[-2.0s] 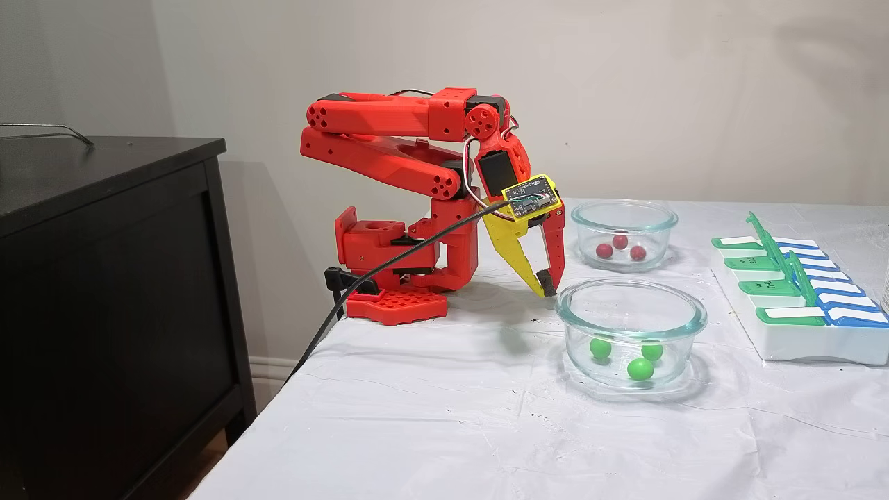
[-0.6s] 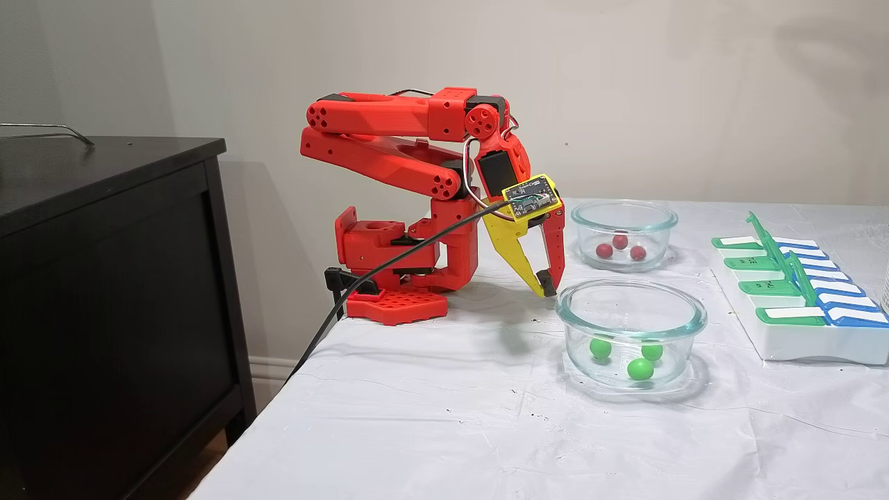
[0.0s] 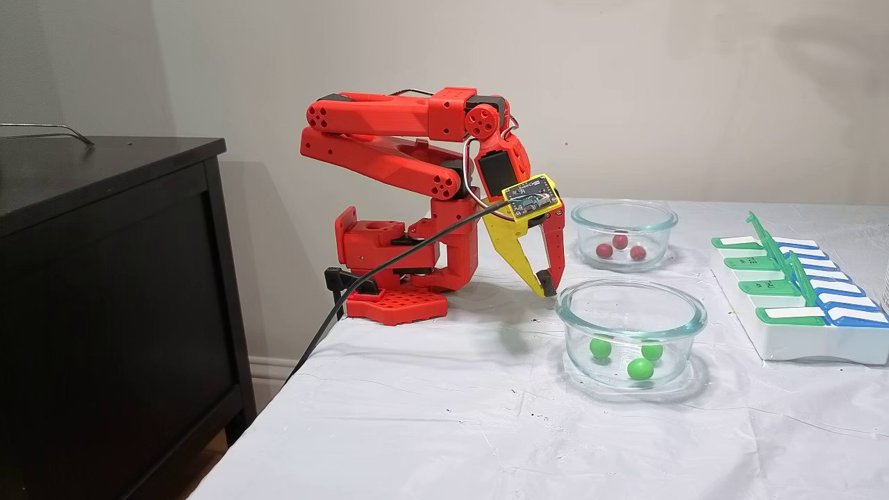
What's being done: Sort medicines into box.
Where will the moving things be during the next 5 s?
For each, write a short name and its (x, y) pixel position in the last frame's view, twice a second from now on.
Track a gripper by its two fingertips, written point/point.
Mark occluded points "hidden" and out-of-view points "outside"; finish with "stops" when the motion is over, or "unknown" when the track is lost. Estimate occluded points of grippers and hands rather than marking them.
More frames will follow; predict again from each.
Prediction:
yellow and red gripper: (542, 296)/(551, 293) (542, 296)/(551, 293) (542, 296)/(551, 293) (543, 294)/(553, 291) (527, 288)/(530, 284) (544, 226)/(550, 220) (598, 133)/(605, 124) (607, 147)/(615, 139) (605, 188)/(614, 183) (603, 214)/(616, 211) (604, 219)/(625, 213)

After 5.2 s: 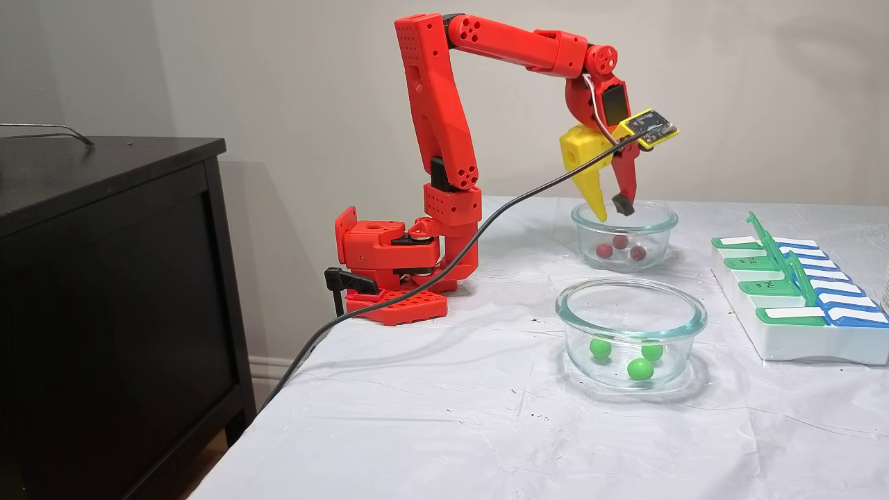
red ball: (620, 242) (620, 242) (620, 242) (620, 242) (619, 241) (618, 241) (616, 242) (609, 241) (602, 239) stops
red ball: (638, 253) (638, 253) (638, 253) (638, 253) (637, 252) (636, 251) (634, 251) (631, 251) (620, 250) (597, 250) (596, 249)
yellow and red gripper: (604, 221)/(628, 214) (600, 228)/(626, 222) (602, 236)/(628, 228) (605, 243)/(630, 234) (606, 244)/(633, 235) (605, 243)/(629, 234) (603, 242)/(625, 234) (600, 242)/(621, 235) (593, 243)/(614, 237) (584, 244)/(606, 243) (584, 243)/(603, 241)

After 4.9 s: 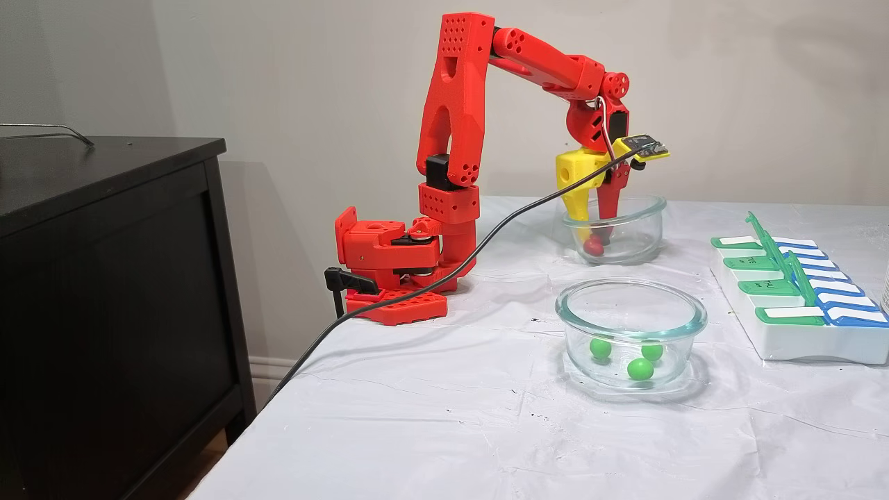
red ball: (597, 236) (599, 235) (622, 210) (677, 196) (713, 201) (726, 221) hidden hidden hidden hidden hidden
yellow and red gripper: (583, 243)/(603, 242) (589, 242)/(606, 239) (613, 219)/(629, 214) (669, 205)/(686, 198) (705, 211)/(724, 202) (718, 231)/(738, 222) (727, 243)/(745, 233) (735, 256)/(753, 244) (718, 245)/(733, 237) (696, 229)/(706, 226) (636, 203)/(646, 203)

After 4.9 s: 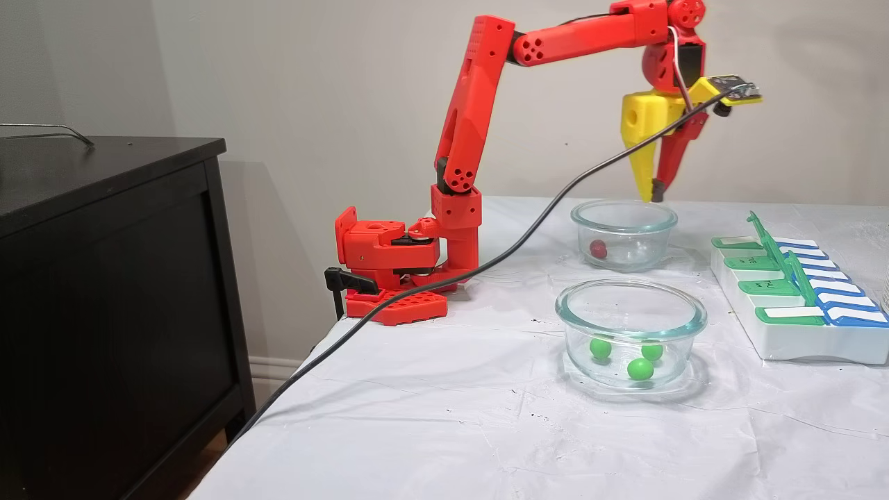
yellow and red gripper: (647, 201)/(657, 201) (593, 208)/(603, 208) (603, 221)/(624, 218) (597, 230)/(621, 227) (591, 238)/(619, 237) (588, 245)/(617, 243) (585, 250)/(614, 247) (582, 251)/(610, 248) (581, 250)/(606, 247) stops

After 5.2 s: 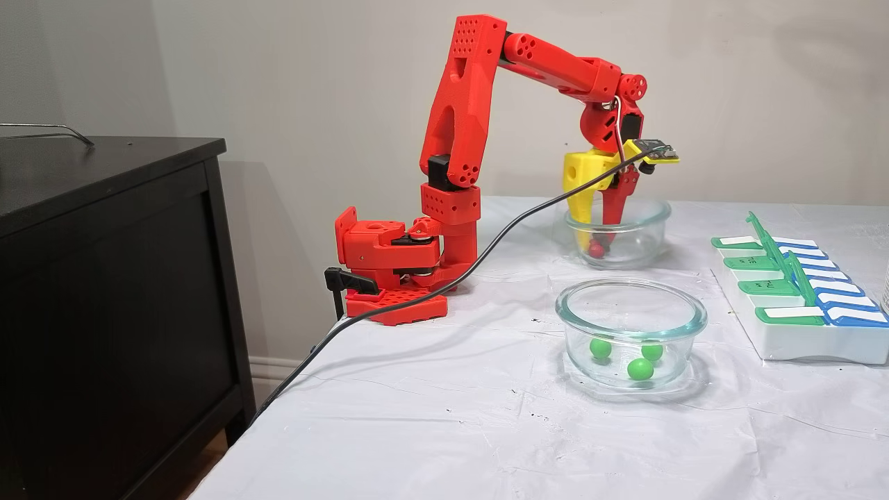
red ball: (593, 246) (636, 234) (678, 223) (719, 216) (750, 228) (743, 226) (724, 224) (733, 261) (747, 266) hidden hidden
yellow and red gripper: (583, 253)/(603, 250) (626, 242)/(646, 238) (669, 232)/(690, 225) (709, 226)/(731, 217) (740, 237)/(763, 228) (733, 236)/(755, 226) (716, 235)/(738, 224) (726, 273)/(745, 262) (740, 278)/(758, 267) (741, 279)/(763, 265) (730, 248)/(749, 236)

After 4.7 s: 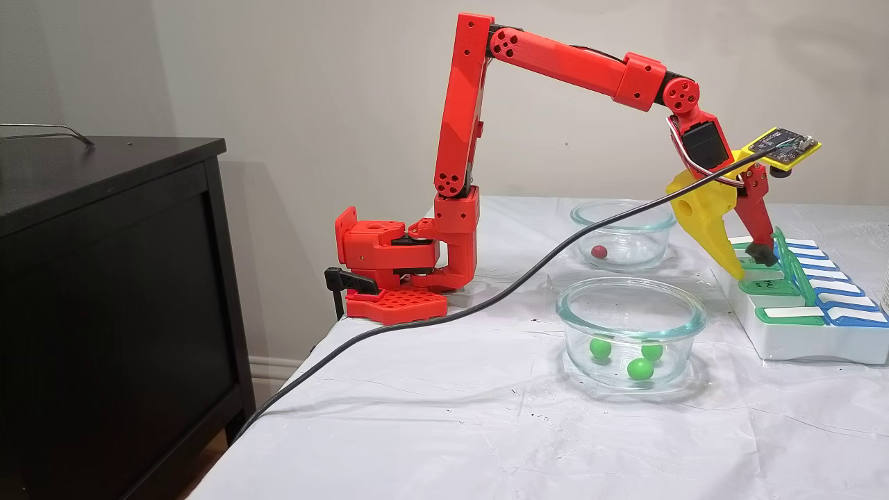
yellow and red gripper: (742, 279)/(767, 262) (722, 228)/(737, 218) (629, 202)/(640, 198) (599, 218)/(611, 215) (600, 237)/(613, 231) (600, 247)/(616, 241) (595, 251)/(617, 246) (592, 254)/(617, 250) (591, 255)/(616, 252) (590, 255)/(610, 252) (590, 257)/(606, 253)

